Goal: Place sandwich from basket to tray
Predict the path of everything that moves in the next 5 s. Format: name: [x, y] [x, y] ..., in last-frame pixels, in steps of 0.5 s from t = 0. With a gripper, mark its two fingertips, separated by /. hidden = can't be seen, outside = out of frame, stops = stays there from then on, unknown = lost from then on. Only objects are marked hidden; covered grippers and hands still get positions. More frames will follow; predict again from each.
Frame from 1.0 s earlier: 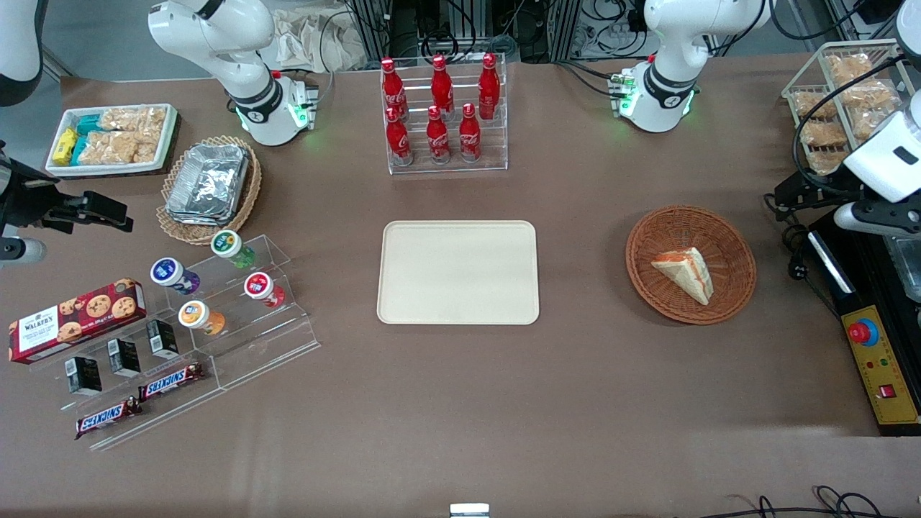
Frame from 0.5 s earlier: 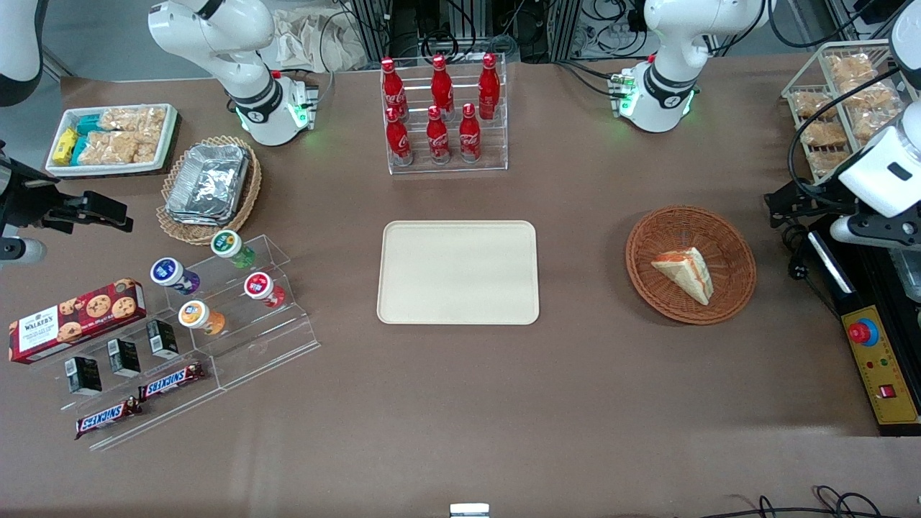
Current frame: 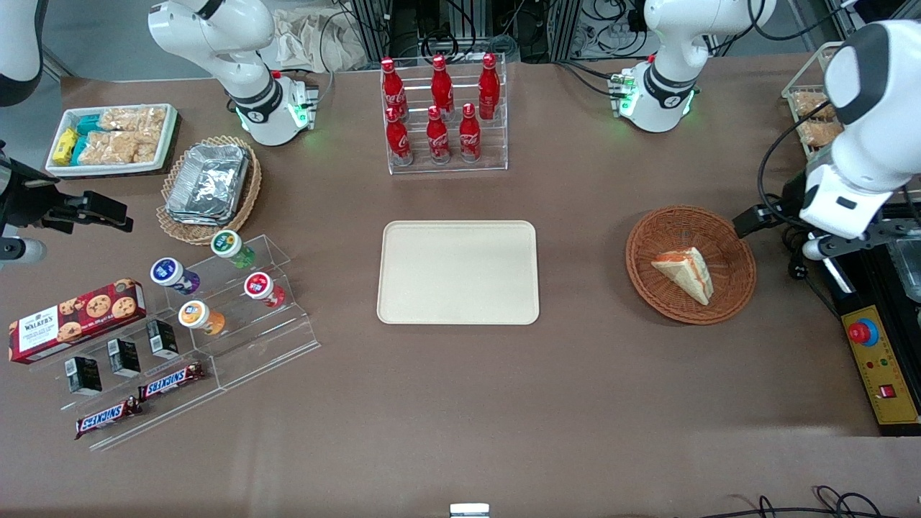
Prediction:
triangular wrapped sandwich: [686, 273] [686, 273] [686, 273] [686, 273] [695, 271] [704, 267] [686, 261] [610, 265] [572, 274] [534, 282] [521, 285]
gripper: [740, 234]/[788, 222] [709, 249]/[736, 221] [679, 278]/[698, 247] [675, 281]/[691, 253] [678, 277]/[685, 266] [702, 259]/[710, 252] [683, 242]/[696, 237] [582, 240]/[594, 236] [516, 258]/[526, 255] [514, 271]/[523, 269] [507, 274]/[524, 272]

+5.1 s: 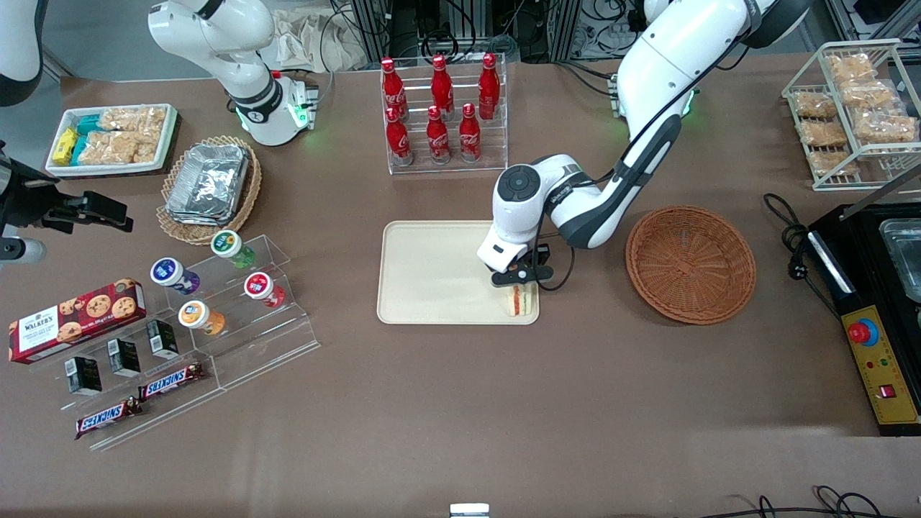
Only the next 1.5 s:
gripper: [503, 275]/[526, 272] [502, 284]/[541, 275] [562, 258]/[609, 250] [678, 233]/[733, 236]

